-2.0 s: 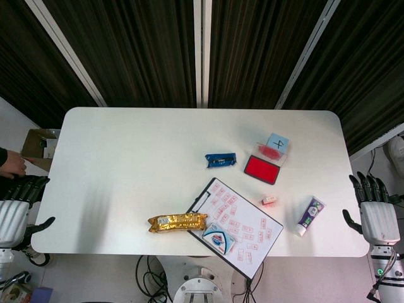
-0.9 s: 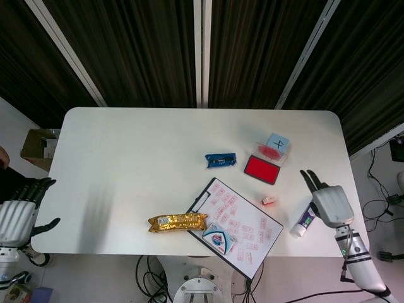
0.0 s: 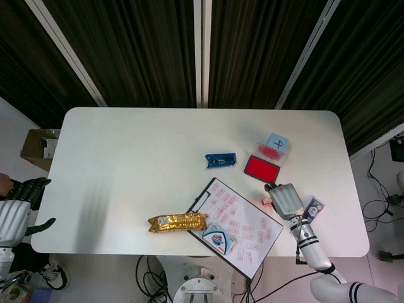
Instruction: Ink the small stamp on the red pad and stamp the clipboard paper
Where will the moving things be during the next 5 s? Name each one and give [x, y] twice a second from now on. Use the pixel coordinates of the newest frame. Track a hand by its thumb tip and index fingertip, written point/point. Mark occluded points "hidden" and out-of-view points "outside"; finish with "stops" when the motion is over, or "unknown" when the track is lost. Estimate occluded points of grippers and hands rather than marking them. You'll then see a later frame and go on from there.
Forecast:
small pink-white stamp: [269, 201] [269, 200] [267, 199] [267, 192] [270, 171] [270, 165] [265, 165] [264, 165] [264, 165] [263, 164] [257, 175]
left robot hand: [54, 219]/[50, 180] [52, 220]/[47, 181] [52, 220]/[46, 181] [50, 220]/[45, 181] stops
right robot hand: [273, 204]/[266, 189] [271, 203]/[266, 193] [269, 202]/[265, 193] [269, 196]/[266, 186] [271, 176]/[270, 166] [271, 169]/[270, 160] [267, 170]/[265, 160] [266, 170]/[264, 160] [265, 170]/[264, 160] [264, 169]/[263, 159] [258, 180]/[255, 170]
human hand: [5, 194]/[12, 189] [4, 193]/[11, 189] outside [9, 142]/[15, 142] [3, 172]/[9, 171] [2, 182]/[8, 181] [2, 147]/[8, 147] [4, 173]/[10, 172] [8, 173]/[13, 173] [3, 158]/[8, 158] [1, 172]/[4, 170]

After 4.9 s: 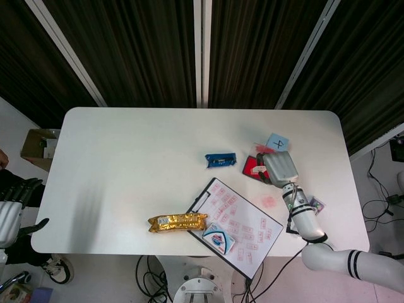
small pink-white stamp: [259, 169] [246, 200] [246, 211] [243, 210] [243, 207] [243, 206] [242, 206] [241, 207] [241, 208] [241, 208] [239, 203]
right robot hand: [261, 174]/[259, 164] [249, 203]/[241, 194] [246, 213]/[238, 206] [246, 212]/[236, 204] [246, 209]/[237, 201] [245, 209]/[237, 201] [244, 209]/[236, 201] [244, 210]/[236, 201] [244, 210]/[235, 202] [244, 211]/[235, 203] [243, 206]/[235, 198]
human hand: [1, 169]/[4, 167] [1, 183]/[4, 182] [2, 155]/[7, 156] [2, 164]/[7, 165] [3, 178]/[7, 176] [12, 169]/[17, 167] [9, 171]/[13, 169] [7, 169]/[12, 167] [6, 165]/[11, 163] [3, 174]/[8, 172] [4, 181]/[10, 179]

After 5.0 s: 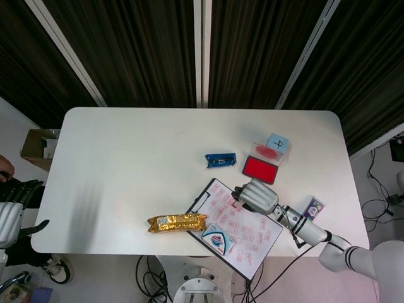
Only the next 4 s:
small pink-white stamp: [239, 203] [264, 195] [268, 198] [270, 200] stops
right robot hand: [243, 206]/[235, 198] [268, 198]/[262, 190] [271, 201]/[266, 193] [272, 203]/[266, 194] [271, 204]/[266, 195] [273, 204]/[267, 196] [273, 204]/[266, 193] [278, 203]/[263, 183] [292, 203]/[275, 173]
human hand: [4, 181]/[10, 179] [9, 160]/[15, 160] [7, 177]/[13, 175] [7, 182]/[14, 179] [8, 163]/[14, 160] [1, 177]/[6, 175] [3, 173]/[9, 171] [4, 168]/[10, 166] [1, 186]/[8, 183]

